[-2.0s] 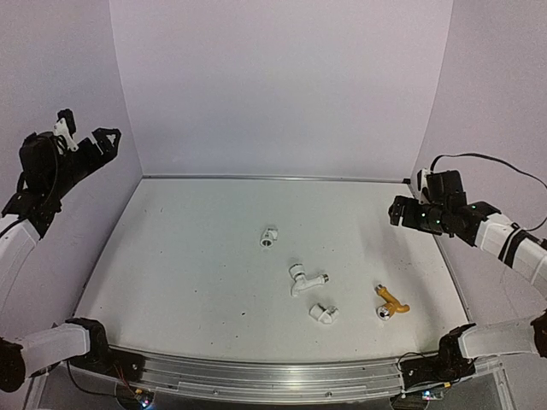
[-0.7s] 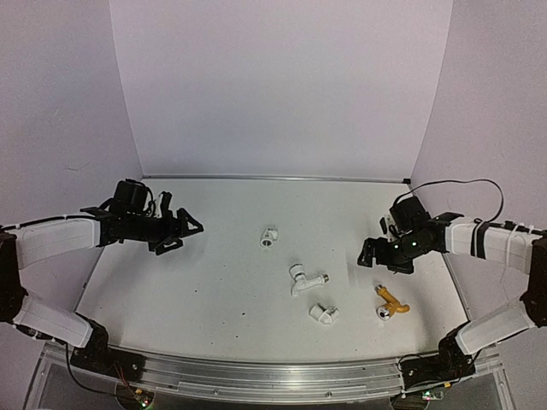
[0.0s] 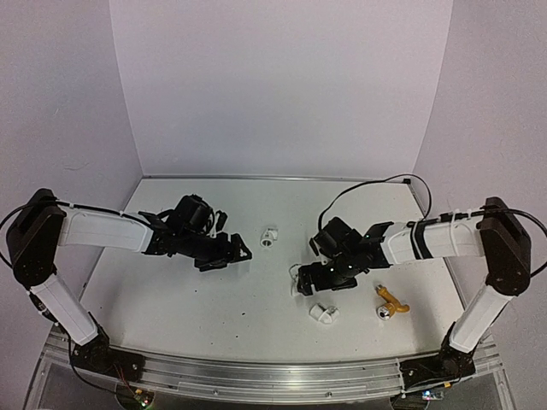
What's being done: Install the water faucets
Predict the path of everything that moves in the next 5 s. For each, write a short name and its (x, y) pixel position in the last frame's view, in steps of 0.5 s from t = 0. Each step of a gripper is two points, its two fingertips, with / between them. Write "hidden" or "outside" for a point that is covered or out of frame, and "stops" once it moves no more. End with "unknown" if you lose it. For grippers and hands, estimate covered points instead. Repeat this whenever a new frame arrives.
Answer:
white faucet with chrome knob: (305, 280) hidden hidden (305, 280) (306, 281) (302, 276) (287, 248) (251, 230) (247, 235) (251, 249) (250, 247)
left gripper: (251, 258)/(251, 255) (248, 257)/(248, 254) (244, 256)/(244, 253) (241, 254)/(240, 252) (237, 248)/(236, 246) (234, 243)/(233, 240) (230, 237)/(231, 232) (236, 250)/(243, 236) (250, 255)/(247, 243) (252, 266)/(250, 257) (252, 264)/(250, 258)
right gripper: (299, 292)/(298, 285) (287, 294)/(283, 281) (291, 292)/(287, 277) (291, 281)/(303, 269) (292, 280)/(303, 271) (288, 272)/(296, 265) (271, 235)/(272, 231) (240, 209)/(241, 205) (234, 214)/(234, 210) (240, 226)/(242, 223) (260, 221)/(263, 240)

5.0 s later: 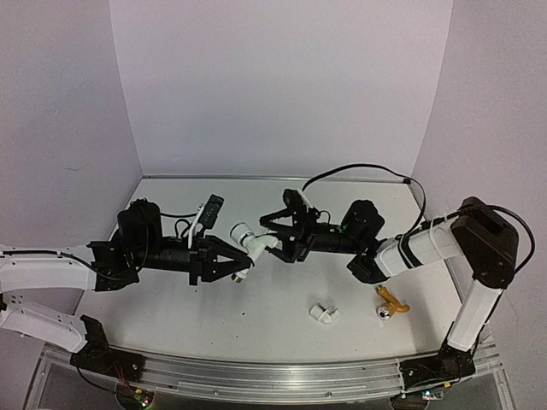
white faucet with chrome knob: (250, 247) (252, 251) (252, 253) (270, 237) (274, 236) (276, 244) (277, 262) (288, 261) (311, 253) (334, 246) (373, 236)
left gripper: (252, 264)/(250, 258) (256, 266)/(254, 260) (256, 270)/(254, 264) (262, 264)/(260, 258) (262, 261)/(260, 256) (261, 264)/(259, 260) (260, 279)/(259, 274) (264, 280)/(263, 274) (269, 277)/(268, 272) (273, 273)/(273, 270) (298, 293)/(298, 290)
right gripper: (260, 221)/(263, 240) (249, 239)/(255, 242) (251, 249)/(255, 246) (270, 234)/(272, 231) (271, 232)/(274, 229) (270, 244)/(273, 241) (272, 274)/(274, 270) (273, 269)/(276, 264) (296, 261)/(299, 256) (319, 253)/(322, 248) (357, 240)/(360, 237)

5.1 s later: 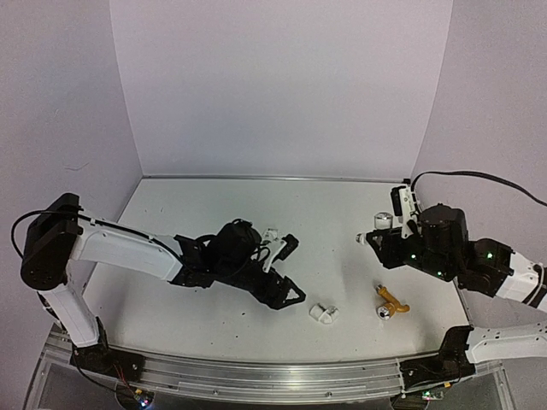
white faucet with chrome knob: (382, 233) (410, 227) (415, 233) (413, 234) (407, 236) (399, 239) (400, 238) (399, 238) (395, 238) (390, 237) (383, 238)
white pipe elbow fitting: (324, 313) (324, 313) hidden hidden (307, 316) (307, 316) (307, 316) (304, 316) (294, 312) (281, 300) (292, 295)
left gripper: (305, 299)/(304, 296) (332, 323)/(343, 317) (323, 327)/(338, 317) (316, 321)/(329, 312) (310, 302)/(322, 295) (315, 315)/(334, 304) (305, 323)/(323, 308) (302, 322)/(314, 309) (294, 318)/(304, 306) (282, 305)/(294, 295) (301, 289)/(304, 283)
right gripper: (366, 237)/(369, 234) (391, 230)/(396, 227) (397, 236)/(402, 233) (395, 238)/(400, 234) (389, 240)/(393, 236) (382, 243)/(386, 239) (383, 242)/(386, 238) (382, 241)/(386, 238) (378, 242)/(381, 238) (373, 240)/(377, 237) (366, 241)/(370, 238)

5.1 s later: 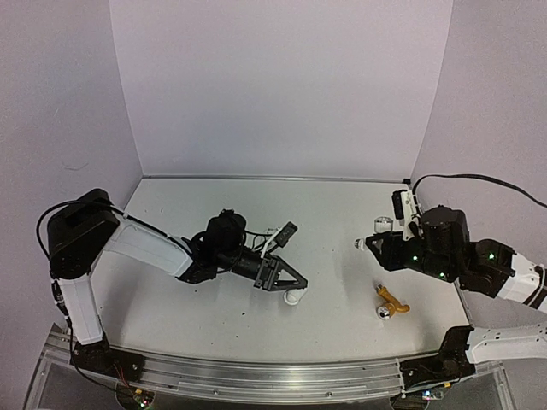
white faucet with chrome knob: (382, 238) (378, 240) (376, 240) (376, 240) (377, 240) (383, 240) (390, 238) (392, 239) (388, 243) (363, 237) (336, 213)
white pipe elbow fitting: (295, 295) (296, 310) (292, 312) (290, 308) (290, 308) (290, 308) (290, 308) (289, 308) (287, 305) (267, 238) (253, 188)
left gripper: (306, 286)/(307, 281) (305, 303)/(307, 298) (300, 304)/(302, 299) (293, 290)/(294, 286) (287, 278)/(294, 274) (281, 294)/(308, 289) (276, 305)/(306, 304) (277, 311)/(301, 310) (279, 307)/(296, 306) (266, 238)/(278, 236) (258, 189)/(265, 180)
right gripper: (365, 242)/(368, 238) (361, 244)/(364, 240) (359, 244)/(363, 240) (359, 243)/(362, 240) (359, 244)/(363, 240) (365, 243)/(369, 239) (372, 240)/(377, 237) (374, 242)/(378, 238) (370, 246)/(374, 242) (347, 241)/(352, 237) (323, 218)/(328, 210)

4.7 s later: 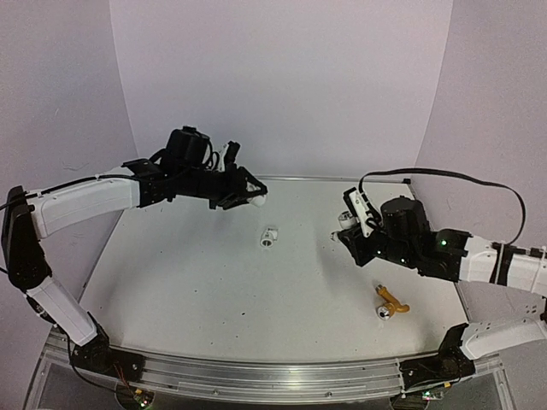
white faucet with chrome knob: (350, 231) (326, 199) (301, 168) (296, 164) (293, 163) (288, 158) (284, 155) (282, 153) (280, 150) (274, 145) (274, 141)
white pipe elbow fitting: (255, 195) (252, 182) (250, 170) (251, 166) (251, 160) (247, 156) (243, 155) (242, 155) (236, 150) (229, 143) (229, 136)
left gripper: (259, 194)/(267, 190) (257, 186)/(264, 173) (255, 178)/(261, 157) (258, 175)/(264, 154) (258, 170)/(263, 149) (253, 165)/(258, 144) (249, 165)/(254, 144) (247, 165)/(252, 143) (242, 158)/(247, 141) (239, 145)/(239, 137) (240, 146)/(231, 131)
right gripper: (337, 236)/(342, 231) (312, 205)/(317, 195) (288, 176)/(294, 161) (282, 172)/(288, 158) (279, 169)/(286, 156) (274, 164)/(281, 153) (270, 161)/(276, 150) (267, 159)/(273, 149) (264, 154)/(269, 147) (259, 147)/(263, 142) (261, 140)/(264, 145)

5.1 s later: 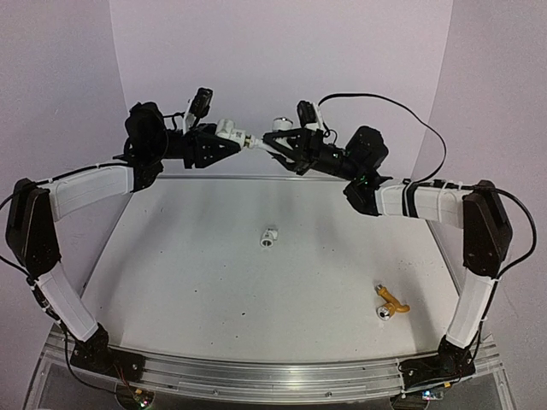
white faucet with chrome knob: (275, 140) (277, 162) (296, 156) (293, 159) (293, 157) (293, 170) (297, 177) (300, 172) (296, 166) (292, 159) (285, 162)
white pipe elbow fitting: (230, 134) (236, 164) (260, 159) (253, 163) (252, 161) (260, 177) (268, 184) (267, 174) (259, 163) (251, 151) (243, 152)
left gripper: (241, 149)/(229, 130) (251, 193)/(250, 182) (249, 188)/(252, 163) (251, 175)/(255, 155) (254, 170)/(260, 150) (265, 186)/(269, 166) (272, 192)/(277, 172) (272, 182)/(276, 164) (267, 168)/(269, 154) (262, 153)/(263, 144) (256, 153)/(257, 146)
right gripper: (262, 138)/(266, 147) (263, 165)/(266, 161) (282, 162)/(286, 158) (278, 164)/(281, 160) (277, 162)/(280, 158) (281, 179)/(285, 170) (287, 187)/(292, 177) (288, 179)/(293, 173) (285, 167)/(285, 168) (281, 155)/(278, 163) (276, 155)/(272, 166)

